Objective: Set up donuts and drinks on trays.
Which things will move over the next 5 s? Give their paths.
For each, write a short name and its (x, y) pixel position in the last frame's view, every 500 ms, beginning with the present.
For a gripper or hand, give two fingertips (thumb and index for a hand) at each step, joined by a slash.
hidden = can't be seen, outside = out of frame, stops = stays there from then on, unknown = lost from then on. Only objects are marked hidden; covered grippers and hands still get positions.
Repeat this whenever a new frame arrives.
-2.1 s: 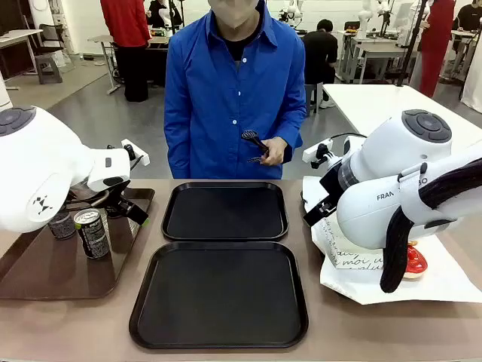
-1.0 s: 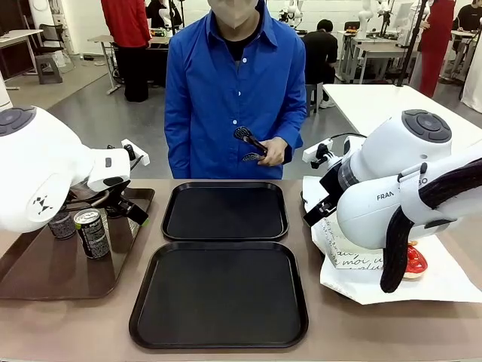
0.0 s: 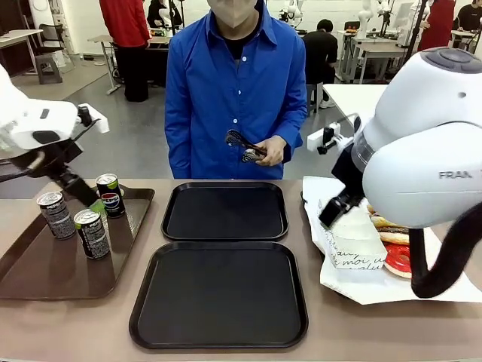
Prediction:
yellow iced donut: (386, 207) (386, 207) (386, 207) (386, 207) (386, 207) (386, 207) (385, 207) (384, 197) (381, 164) (348, 148) (263, 159)
white paper box with script: (341, 210) (341, 210) (341, 210) (341, 210) (341, 210) (341, 210) (341, 210) (341, 210) (340, 208) (322, 198) (254, 188)
metal tongs: (253, 149) (252, 150) (252, 150) (252, 151) (270, 152) (352, 154) (414, 167) (414, 167) (389, 154) (355, 144) (295, 154)
hand on the left: outside outside outside outside outside outside outside (219, 176)/(214, 181) (300, 177)/(297, 185) (303, 184)/(302, 197) (240, 168)/(239, 186)
hand on the right: (254, 146)/(256, 161) (252, 147)/(257, 162) (253, 147)/(257, 163) (253, 148)/(257, 164) (274, 148)/(278, 162) (358, 145)/(364, 157) (419, 154)/(428, 168) (417, 157)/(425, 172) (386, 147)/(400, 158) (350, 140)/(365, 154) (302, 149)/(304, 160)
robot's left gripper: (101, 208)/(78, 189) (79, 217)/(57, 196) (78, 194)/(55, 188) (16, 164)/(10, 188) outside outside stops
robot's right gripper: (352, 203)/(325, 224) (373, 223)/(344, 245) (395, 193)/(369, 191) (464, 179)/(472, 149) outside outside outside stops

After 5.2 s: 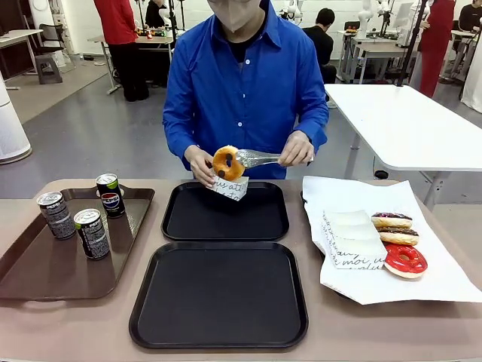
yellow iced donut: (229, 164) (243, 214) (261, 276) (271, 309) stops
dark iced donut with pink sprinkles: (392, 221) (392, 221) (392, 221) (392, 221) (392, 221) (392, 221) (392, 221) (392, 221) (392, 221) (391, 219) (394, 201)
white paper box with script: (227, 184) (243, 233) (261, 289) (270, 316) stops
metal tongs: (271, 158) (290, 151) (302, 148) (295, 147) (281, 144) (268, 141) (277, 141) (325, 148) (406, 171) (424, 180) (416, 176)
hand on the left: (215, 161)/(214, 181) (225, 212)/(224, 234) (238, 271)/(238, 297) (225, 228)/(223, 245) (204, 155)/(200, 161) outside outside outside outside (199, 173)/(193, 176) (222, 161)/(221, 169)
hand on the right: (283, 153)/(279, 163) (291, 149)/(287, 164) (296, 148)/(293, 165) (288, 148)/(285, 165) (275, 145)/(272, 162) (262, 139)/(258, 156) (272, 141)/(269, 158) (320, 147)/(325, 162) (403, 163)/(417, 178) (423, 171)/(435, 187) (416, 163)/(431, 174)
robot's left gripper: outside outside outside outside (23, 152)/outside (80, 191)/(41, 189) (101, 209)/(64, 202) (103, 213)/(65, 207) (104, 213)/(67, 207) (108, 218)/(70, 214) (107, 217)/(68, 215)

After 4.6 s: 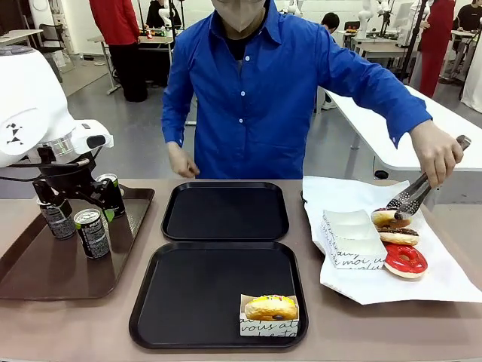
dark iced donut with pink sprinkles: (391, 219) (395, 196) (382, 169) (359, 147) (320, 142) (277, 152) (234, 163) (226, 187) (241, 220) (255, 254) (258, 260)
white paper box with script: (347, 223) (347, 223) (345, 222) (311, 206) (257, 182) (240, 181) (224, 180) (226, 199) (241, 230) (256, 261) (259, 268)
metal tongs: (426, 181) (414, 175) (387, 159) (360, 148) (333, 145) (306, 147) (278, 148) (274, 147) (285, 146) (297, 144) (284, 142)
black Pepsi can: (92, 234) (92, 234) (92, 234) (92, 234) (91, 233) (87, 231) (84, 229) (73, 233) (56, 241) (39, 249) (30, 248)
hand on the left: (199, 173)/(193, 176) (228, 158)/(227, 167) (288, 189)/(286, 199) (294, 192)/(293, 205) (243, 168)/(243, 185) (227, 164)/(226, 181) (211, 161)/(208, 178) (206, 163)/(203, 179) (209, 169)/(207, 182) (212, 175)/(210, 186) outside
hand on the right: (425, 172)/(435, 188) (414, 161)/(430, 170) (381, 151)/(395, 161) (355, 143)/(364, 157) (336, 142)/(337, 159) (309, 144)/(309, 161) (282, 146)/(281, 163) (275, 145)/(273, 163) (282, 143)/(279, 162) (289, 141)/(285, 160) (277, 143)/(272, 160)
robot's left gripper: (109, 219)/(71, 215) (106, 217)/(67, 215) (106, 224)/(68, 225) (112, 226)/(77, 227) (105, 230)/(85, 231) (96, 236)/(81, 236) (101, 226)/(75, 224) (127, 234)/(104, 228) (169, 237)/(148, 232) (64, 249)/(40, 240) (40, 240)/(14, 233)

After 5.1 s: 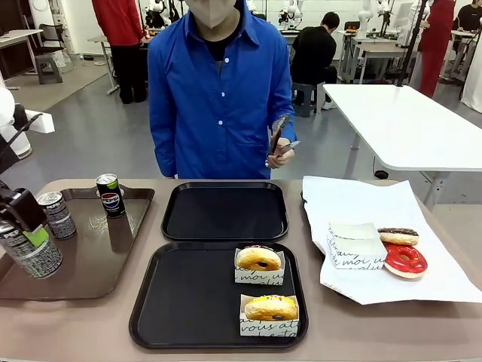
chocolate donut: (398, 237) (398, 237) (398, 237) (398, 237) (397, 237) (396, 235) (394, 222) (381, 172) (360, 151) (361, 148) (343, 144)
white paper box with script: (352, 238) (352, 238) (352, 238) (352, 238) (352, 238) (352, 238) (352, 238) (352, 238) (352, 238) (352, 238) (311, 216)
metal tongs: (280, 142) (275, 141) (306, 144) (376, 162) (433, 184) (438, 205) (429, 184) (379, 163) (344, 161) (341, 161) (331, 158)
black Pepsi can: (28, 247) (72, 246) (143, 246) (164, 260) (170, 263) stops
hand on the left: outside outside outside outside outside outside outside (190, 173)/(186, 179) (238, 176)/(237, 185) (330, 210)/(334, 216) (294, 202)/(292, 215)
hand on the right: (274, 143)/(269, 161) (268, 143)/(263, 159) (300, 141)/(303, 159) (375, 155)/(393, 171) (429, 172)/(444, 192) (432, 199)/(444, 219) (426, 173)/(438, 191) (373, 158)/(386, 165) (332, 162)/(343, 172) (330, 161)/(342, 170) (322, 158)/(331, 168)
robot's left gripper: (41, 241)/(15, 234) (87, 243)/(63, 234) (159, 242)/(137, 236) (180, 262)/(159, 254) (189, 257)/(158, 248) (177, 245)/(139, 234) (152, 250)/(112, 238) (156, 248)/(117, 236) (110, 201)/(68, 200) (47, 167)/(2, 176) (48, 167)/(3, 176)

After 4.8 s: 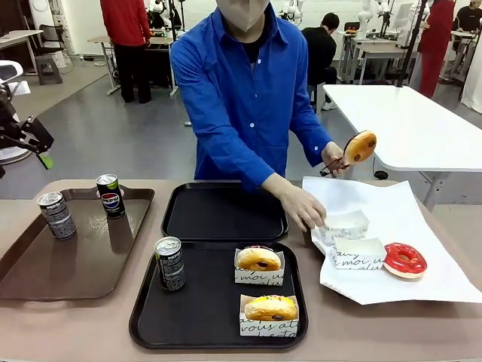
chocolate donut: (360, 148) (318, 139) (253, 143) (227, 160) (236, 181) (258, 201) (261, 212) stops
white paper box with script: (344, 227) (262, 199) (215, 182) (218, 181) (234, 192) (256, 211) (260, 219) stops
metal tongs: (340, 161) (318, 154) (279, 154) (263, 153) (275, 150) (293, 146) (289, 144) (281, 142) (273, 141) (306, 154) (349, 170)
black Pepsi can: (56, 216) (56, 216) (56, 216) (56, 216) (56, 216) (56, 216) (56, 216) (51, 209) (44, 200) (30, 201) (13, 204)
hand on the left: (325, 213)/(323, 225) (249, 184)/(245, 199) (205, 165)/(200, 180) (206, 164)/(203, 179) (220, 177)/(220, 192) (228, 187)/(231, 200) (203, 164)/(203, 173) outside outside outside outside
hand on the right: (328, 162)/(340, 169) (314, 152)/(318, 167) (285, 149)/(284, 163) (271, 150)/(270, 163) (275, 148)/(273, 164) (285, 145)/(281, 163) (281, 144)/(277, 161) (274, 141)/(269, 159) (265, 139)/(261, 157) (294, 146)/(299, 163) (333, 157)/(349, 170)
robot's left gripper: (48, 167)/(3, 176) (49, 171)/(5, 178) (57, 192)/(19, 192) (62, 200)/(24, 199) (67, 205)/(31, 205) (71, 209)/(35, 209) (63, 218)/(51, 218) (59, 217)/(57, 217) (60, 203)/(37, 204) (24, 198)/outside (26, 201)/outside

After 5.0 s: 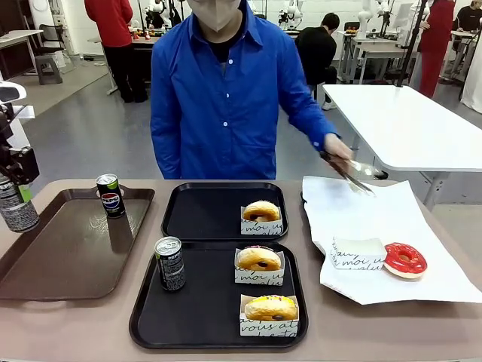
chocolate donut: (261, 214) (261, 214) (261, 214) (264, 218) (264, 233) stops
red glazed donut: (405, 260) (406, 264) (404, 248) (384, 192) (368, 164) (357, 161) (346, 161) (339, 161) (343, 156) (317, 155) (273, 157)
white paper box with script: (359, 254) (359, 255) (357, 253) (358, 251) (359, 250) (359, 250) (359, 250) (359, 250) (359, 250) (327, 231) (275, 199)
metal tongs: (349, 170) (385, 212) (390, 214) (367, 176) (350, 158) (340, 156) (331, 157) (326, 157) (327, 154) (315, 152) (293, 152)
black Pepsi can: (13, 204) (44, 186) (112, 170) (153, 176) (73, 200) (48, 206) (44, 207) (81, 195) (139, 182) (149, 191) (128, 212)
hand on the left: outside (185, 180)/(180, 185) (198, 161)/(197, 170) (261, 187)/(258, 194) (303, 200)/(296, 203) (272, 197)/(266, 201) (224, 192)/(223, 198) (245, 203)/(241, 211) (295, 235)/(312, 238) (294, 230)/(319, 234) (251, 191)/(264, 202)
hand on the right: (333, 157)/(349, 170) (365, 198)/(385, 206) (370, 203)/(388, 209) (348, 170)/(367, 173) (332, 156)/(352, 155) (324, 156)/(343, 153) (317, 158)/(334, 154) (313, 159)/(330, 155) (315, 156)/(331, 153) (309, 152)/(320, 153) (298, 147)/(300, 156)
robot's left gripper: (26, 201)/outside (51, 189)/(23, 188) (126, 172)/(104, 165) (171, 180)/(154, 171) (89, 200)/(69, 191) (55, 209)/(33, 201) (55, 210)/(33, 202) (81, 201)/(61, 192) (163, 184)/(147, 175) (169, 185)/(154, 176) (135, 214)/(120, 205)

